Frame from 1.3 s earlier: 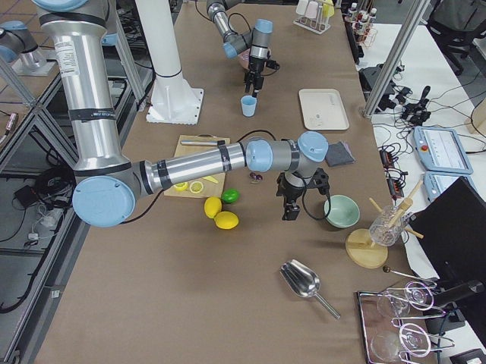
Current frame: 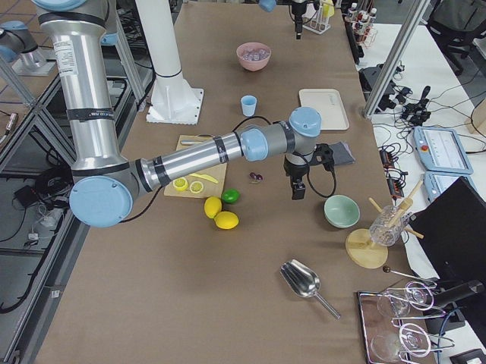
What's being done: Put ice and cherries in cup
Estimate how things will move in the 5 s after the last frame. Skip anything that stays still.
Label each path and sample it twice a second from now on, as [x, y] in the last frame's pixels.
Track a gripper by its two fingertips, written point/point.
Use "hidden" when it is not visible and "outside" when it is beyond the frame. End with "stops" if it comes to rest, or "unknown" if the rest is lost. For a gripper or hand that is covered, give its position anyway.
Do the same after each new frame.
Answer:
dark red cherries: [256, 177] [256, 177] [256, 177] [256, 177] [256, 177] [256, 177] [256, 177] [256, 177] [260, 165] [265, 151] [266, 132]
robot's left gripper: [295, 35]/[296, 42] [293, 18]/[290, 26] stops
robot's right gripper: [289, 177]/[295, 198] [282, 174]/[284, 194] [273, 165]/[273, 181] [265, 165]/[265, 181] [259, 167]/[259, 183] [255, 168]/[254, 182] [251, 170]/[250, 181] [250, 173]/[249, 178] [251, 173]/[251, 175] [259, 155]/[259, 158] [260, 127]/[260, 129]

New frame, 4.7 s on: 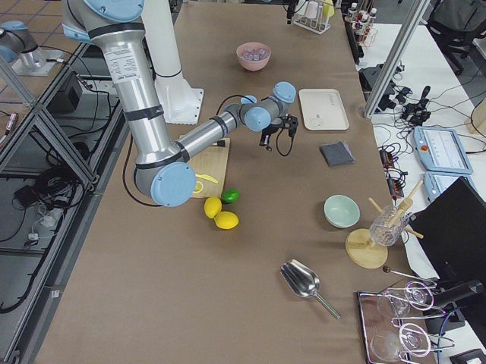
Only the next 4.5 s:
dark red cherries: [267, 146] [266, 123] [263, 106] [256, 103] [250, 101] hidden hidden hidden hidden [249, 104]
robot's left gripper: [290, 19]/[287, 27] [290, 20]/[287, 27] [290, 20]/[287, 27] [290, 21]/[287, 28] [290, 21]/[287, 28] [290, 21]/[287, 28] [290, 16]/[288, 23] [290, 3]/[289, 10] outside/[287, 0] outside
robot's right gripper: [261, 143]/[261, 146] [260, 118]/[259, 120] [256, 96]/[255, 98] [248, 89]/[248, 91] [245, 91]/[245, 95] [252, 88]/[250, 103] [276, 105]/[272, 121] [287, 131]/[283, 149] [289, 173]/[291, 193] [286, 224]/[288, 252]

